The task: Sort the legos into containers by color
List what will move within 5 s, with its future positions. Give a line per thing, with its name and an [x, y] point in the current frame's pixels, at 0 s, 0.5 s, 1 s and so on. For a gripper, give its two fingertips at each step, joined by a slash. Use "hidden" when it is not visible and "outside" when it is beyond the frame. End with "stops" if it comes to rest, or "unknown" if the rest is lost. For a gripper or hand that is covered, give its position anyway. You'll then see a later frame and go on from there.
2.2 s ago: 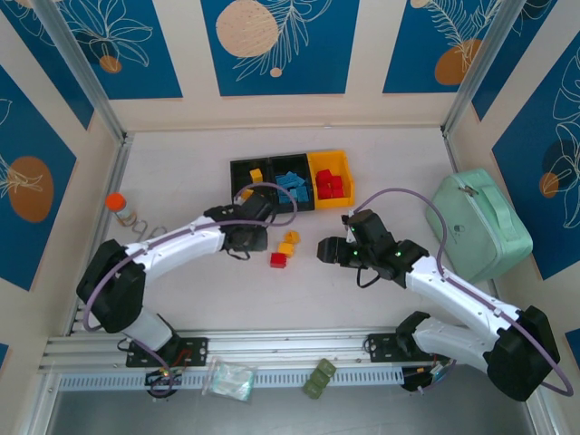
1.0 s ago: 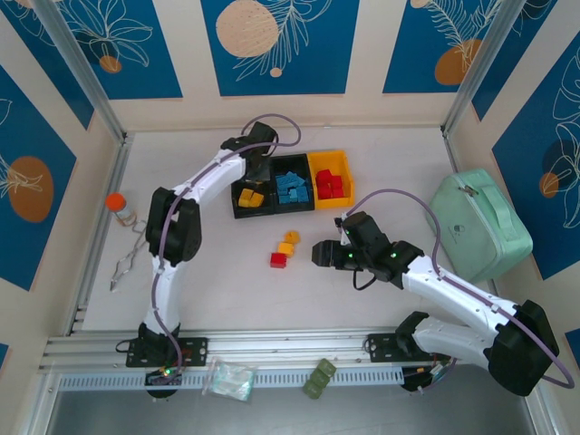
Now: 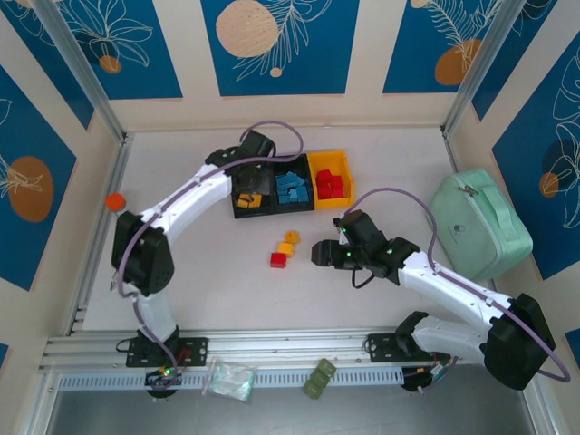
yellow lego brick: [292, 237] [292, 237] hidden [292, 237] [284, 231] hidden [244, 183] stops
robot's left gripper: [245, 184]/[264, 184] [240, 231]/[260, 231] [214, 267]/[235, 263] [211, 276]/[232, 270] [211, 276]/[231, 270] [206, 282]/[226, 274] [201, 288]/[221, 279] [201, 289]/[221, 281] [202, 289]/[222, 280] [211, 286]/[231, 279] [219, 283]/[239, 277]
robot's right gripper: [316, 254]/[334, 256] [310, 256]/[329, 256] [291, 238]/[309, 238] [292, 236]/[304, 236] [287, 234]/[294, 234] [260, 199]/[267, 198] [246, 187]/[254, 186] [244, 181]/[258, 180] [251, 193]/[267, 191] [268, 211]/[290, 210] [279, 234]/[302, 236]

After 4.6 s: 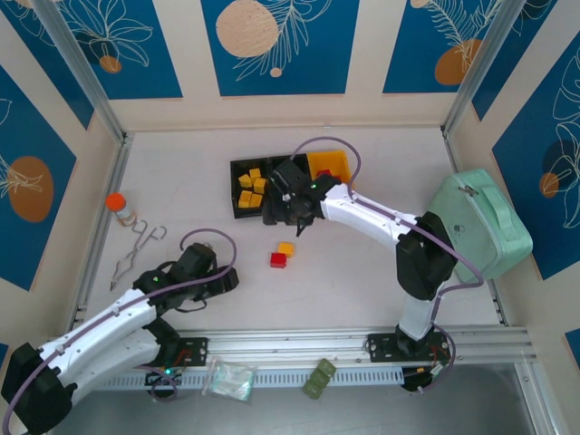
yellow lego brick: [285, 249] [285, 249] [285, 249] [284, 249] [281, 247] [278, 246] [273, 239] [268, 227] [262, 215] [253, 197] [253, 193]
robot's right gripper: [272, 218]/[295, 217] [278, 235]/[301, 238] [279, 244]/[297, 246] [282, 244]/[293, 246] [281, 242]/[292, 243] [276, 241]/[293, 242] [270, 240]/[290, 240] [271, 243]/[284, 243] [266, 228]/[278, 228] [248, 190]/[260, 190] [245, 183]/[262, 183]

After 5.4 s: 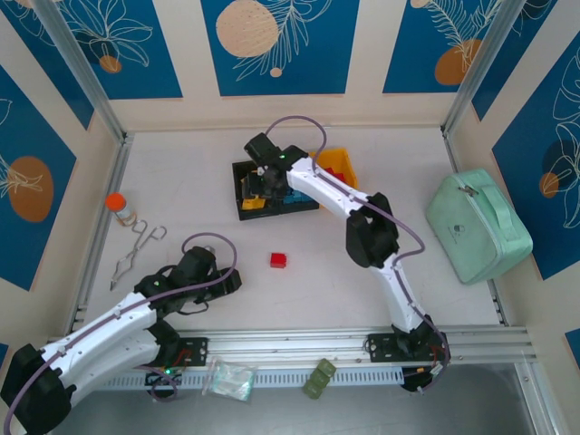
red lego brick: [278, 260] [278, 260] [278, 260] [278, 260] [296, 230] [332, 198] [329, 190] stops
robot's left gripper: [217, 287]/[237, 280] [218, 287]/[238, 280] [218, 286]/[238, 280] [217, 288]/[237, 281] [223, 286]/[243, 280] [248, 274]/[268, 270] [255, 275]/[275, 273] [254, 275]/[275, 272] [234, 270]/[263, 265] [188, 236]/[221, 228] [159, 222]/[194, 220]
robot's right gripper: [251, 195]/[268, 195] [269, 223]/[291, 223] [268, 257]/[290, 257] [274, 260]/[287, 260] [291, 227]/[304, 228] [332, 194]/[344, 198] [331, 187]/[343, 190] [329, 183]/[346, 188] [339, 193]/[363, 199] [351, 206]/[382, 214] [367, 209]/[401, 210]

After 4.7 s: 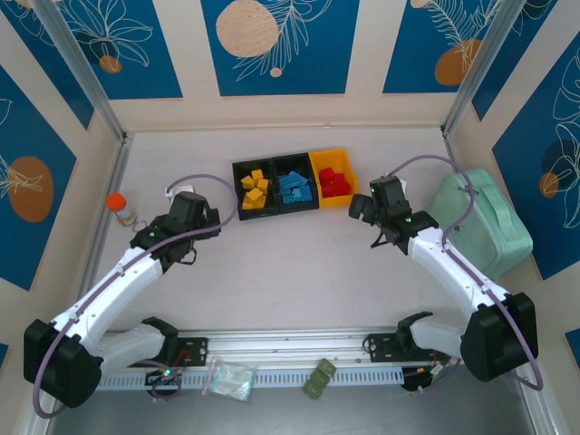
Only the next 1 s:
robot's left gripper: [173, 221]/[208, 216] [153, 222]/[186, 217] [164, 211]/[196, 210]
robot's right gripper: [361, 205]/[394, 213] [373, 202]/[406, 204] [377, 202]/[408, 203]

